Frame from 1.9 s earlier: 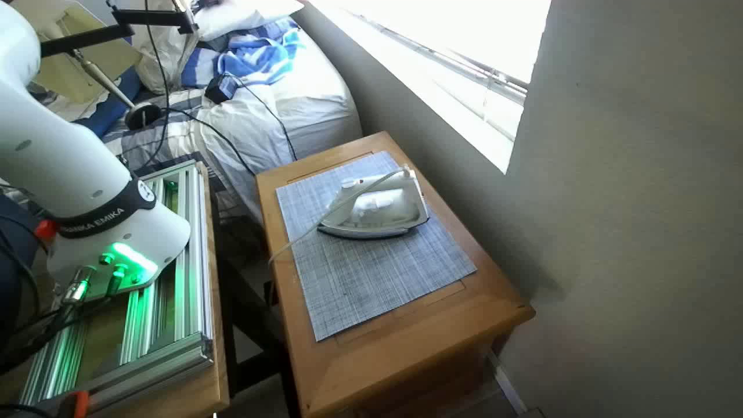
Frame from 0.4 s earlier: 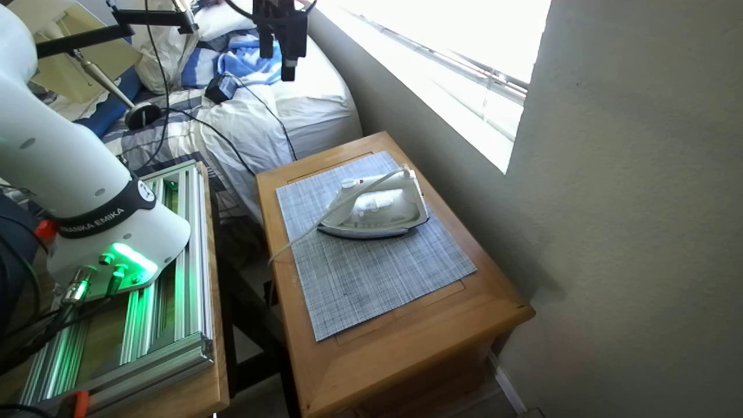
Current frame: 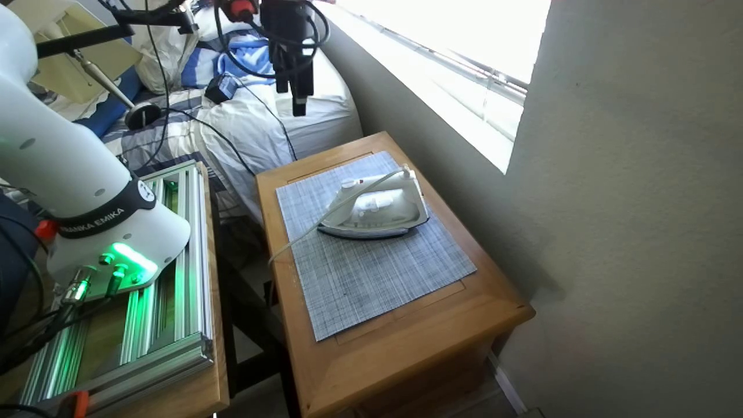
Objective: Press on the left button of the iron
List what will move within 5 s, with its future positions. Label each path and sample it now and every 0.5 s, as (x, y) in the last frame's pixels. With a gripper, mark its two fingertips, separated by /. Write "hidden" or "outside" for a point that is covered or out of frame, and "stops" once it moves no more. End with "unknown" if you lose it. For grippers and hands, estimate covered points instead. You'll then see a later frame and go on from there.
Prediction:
gripper: (299, 115)/(284, 94) (301, 138)/(288, 115) (310, 151)/(304, 126) (319, 167)/(318, 148) (327, 170)/(327, 165) (333, 171)/(333, 171) (336, 175)/(336, 175) (337, 178)/(337, 178) stops

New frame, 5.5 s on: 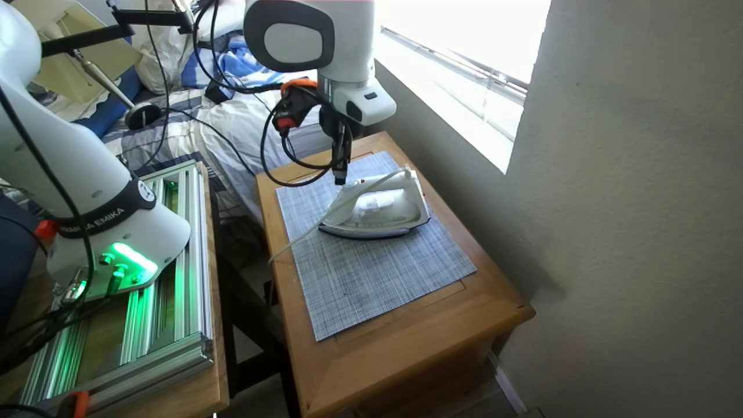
gripper: (340, 184)/(340, 183) (340, 184)/(340, 184) (340, 184)/(340, 184) (340, 184)/(340, 184) (340, 184)/(340, 184) (341, 184)/(341, 184) (344, 179)/(344, 179) (348, 171)/(348, 170) (351, 168)/(352, 157) (344, 152)/(348, 130) (331, 120)/(337, 101)

